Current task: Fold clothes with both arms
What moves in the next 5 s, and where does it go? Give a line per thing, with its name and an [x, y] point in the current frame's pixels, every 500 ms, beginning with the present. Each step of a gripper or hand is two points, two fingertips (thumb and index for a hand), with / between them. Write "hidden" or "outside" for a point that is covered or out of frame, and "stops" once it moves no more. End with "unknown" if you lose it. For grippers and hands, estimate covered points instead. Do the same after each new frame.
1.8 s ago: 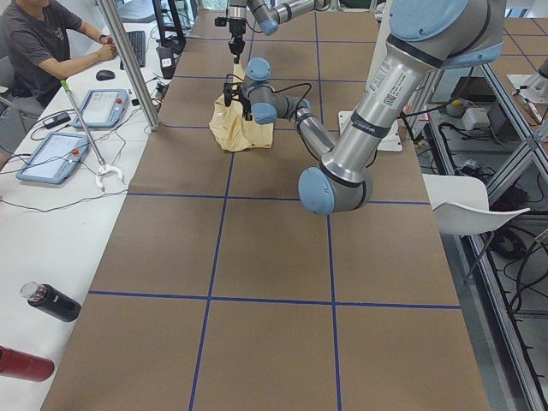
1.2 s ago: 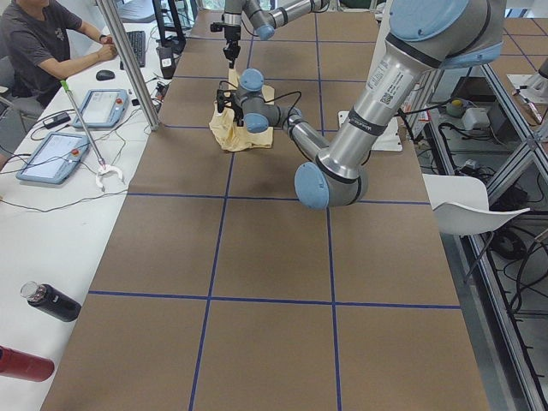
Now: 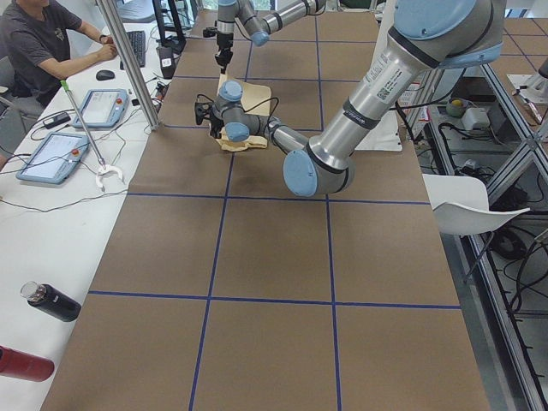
robot's left gripper: [212, 135]/[212, 134] [212, 135]/[212, 134] [212, 136]/[212, 136] [213, 136]/[213, 136] [214, 126]/[214, 126] [215, 124]/[215, 123] [216, 129]/[215, 117] [222, 125]/[220, 106] [228, 121]/[226, 102] stops
robot's right gripper: [223, 75]/[224, 75] [223, 78]/[223, 78] [223, 81]/[223, 81] [223, 81]/[223, 81] [222, 82]/[222, 82] [222, 85]/[223, 84] [218, 85]/[225, 81] [223, 82]/[231, 77] [243, 85]/[251, 80] [256, 90]/[264, 85] [261, 94]/[268, 89]

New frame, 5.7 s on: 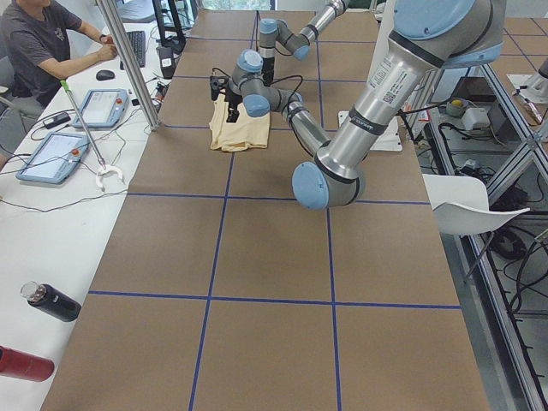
pale yellow shirt: [241, 117] [242, 118] [244, 119] [254, 121] [268, 123] [276, 123] [284, 123] [289, 122] stops
human hand on the left: [114, 45]/[119, 42] [114, 45]/[119, 42] [114, 45]/[119, 42] [114, 45]/[119, 42] [114, 45]/[119, 42] [114, 45]/[119, 42] [114, 45]/[119, 42] [114, 45]/[119, 42] [112, 43]/[117, 40] [105, 35]/[110, 31] [98, 26]/[102, 22]
robot's left gripper: [228, 122]/[226, 103] [228, 123]/[226, 104] [228, 122]/[226, 103] [228, 121]/[226, 102] [228, 120]/[226, 101] [230, 123]/[228, 103] [230, 124]/[228, 104] [240, 128]/[239, 109] [255, 136]/[254, 116] [263, 147]/[262, 128] [264, 155]/[263, 137]
robot's right gripper: [263, 96]/[268, 92] [266, 95]/[266, 95] [272, 94]/[272, 94] [289, 96]/[289, 96] [314, 102]/[314, 102] [330, 107]/[330, 107] [328, 107]/[332, 104] [307, 100]/[316, 94] [276, 85]/[284, 83] [262, 82]/[270, 81] [260, 82]/[268, 81]

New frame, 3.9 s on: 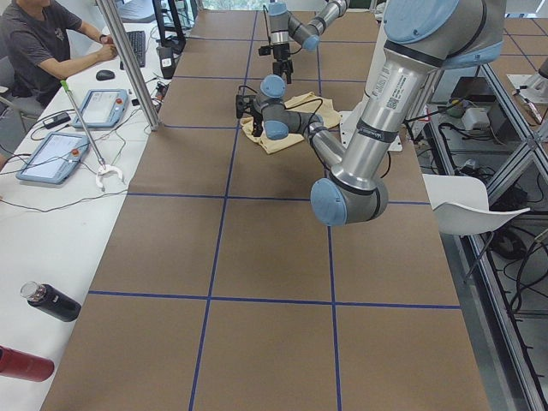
pale yellow shirt: [289, 122] [289, 122] [289, 122] [289, 122] [289, 122] [289, 122] [288, 123] [285, 124] [282, 125] [276, 128] [267, 132]
human hand on the left: [114, 45]/[119, 42] [107, 36]/[111, 33] [99, 28]/[103, 24] [90, 20]/[93, 16] [77, 13]/[77, 9] [64, 6]/[61, 3] [58, 4]/[55, 0] stops
robot's left gripper: [253, 134]/[252, 114] [262, 145]/[261, 126] [264, 155]/[263, 136] [266, 155]/[265, 139] [269, 155]/[268, 140] [269, 153]/[268, 142] [269, 146]/[268, 144] [266, 145]/[265, 144] [249, 143]/[249, 143] [226, 141]/[226, 140] [212, 143]/[212, 142]
robot's right gripper: [281, 88]/[289, 85] [264, 82]/[272, 81] [260, 82]/[268, 81] [259, 82]/[267, 81] [258, 82]/[266, 80] [258, 81]/[266, 80] [257, 81]/[266, 80] stops

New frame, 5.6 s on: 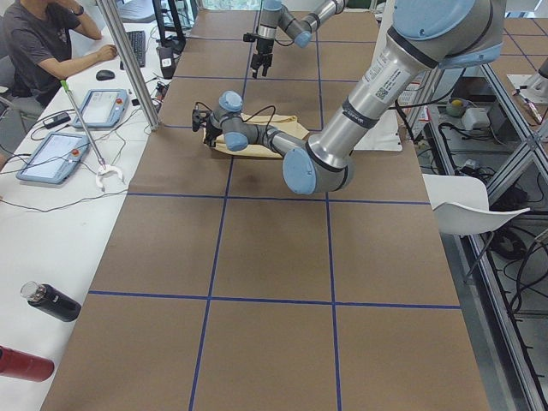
robot's left gripper: [206, 143]/[206, 142] [202, 148]/[202, 140] [214, 145]/[215, 125] [228, 140]/[229, 120] [230, 140]/[231, 120] stops
robot's right gripper: [254, 79]/[263, 77] [256, 80]/[264, 79] [260, 85]/[268, 83] [271, 102]/[279, 98] [280, 114]/[289, 109] [278, 121]/[290, 116] [279, 122]/[291, 117] [280, 121]/[293, 115] stops

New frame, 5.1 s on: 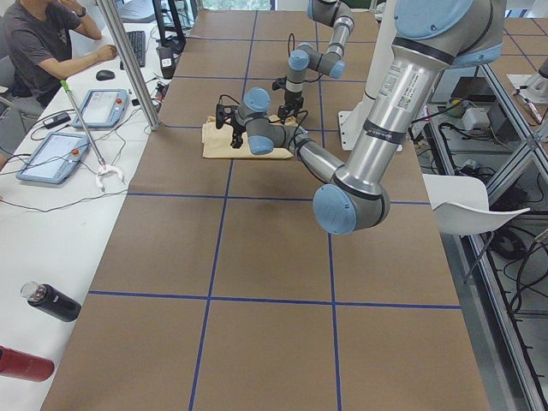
robot's left gripper: [232, 145]/[232, 124] [232, 145]/[232, 125] [232, 146]/[232, 126] [232, 146]/[232, 125] [232, 146]/[232, 126] [232, 145]/[232, 125] [249, 140]/[248, 120] [272, 144]/[268, 125] [287, 152]/[282, 134] [291, 155]/[284, 138] [294, 158]/[288, 141]
robot's right gripper: [283, 125]/[294, 118] [284, 125]/[292, 120] [285, 125]/[290, 122] [284, 126]/[290, 122] [286, 125]/[288, 124] [286, 125]/[287, 124] [286, 122]/[286, 122] stops

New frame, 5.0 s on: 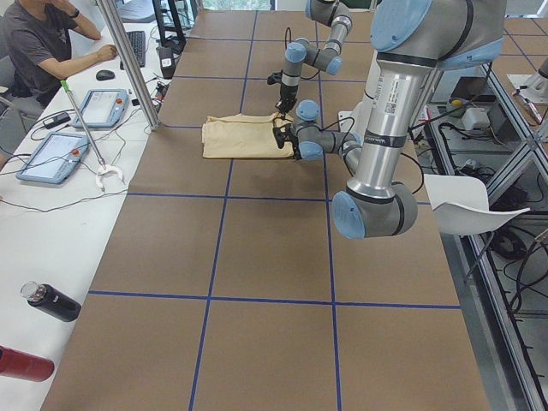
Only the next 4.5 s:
pale yellow shirt: [249, 137] [250, 136] [250, 136] [251, 135] [257, 135] [263, 135] [266, 135] [261, 136] [257, 138] [253, 139]
human hand on the left: [55, 5]/[51, 1] [59, 6]/[57, 1] [63, 7]/[63, 1] [68, 8]/[69, 2] [77, 21]/[80, 17] [86, 35]/[91, 31] [93, 45]/[99, 42] outside outside outside
robot's left gripper: [294, 157]/[288, 141] [295, 157]/[289, 142] [292, 150]/[292, 149] [296, 144]/[296, 144] [314, 133]/[313, 132] [318, 124]/[317, 124] [299, 126]/[299, 125] [281, 125]/[280, 124] [261, 128]/[261, 128] [251, 132]/[251, 131]
robot's right gripper: [283, 120]/[284, 120] [283, 120]/[283, 119] [282, 120]/[283, 119] [286, 115]/[287, 114] [300, 113]/[300, 113] [301, 110]/[301, 109] [284, 103]/[284, 103] [267, 104]/[268, 104] [250, 109]/[251, 109] [242, 117]/[243, 117]

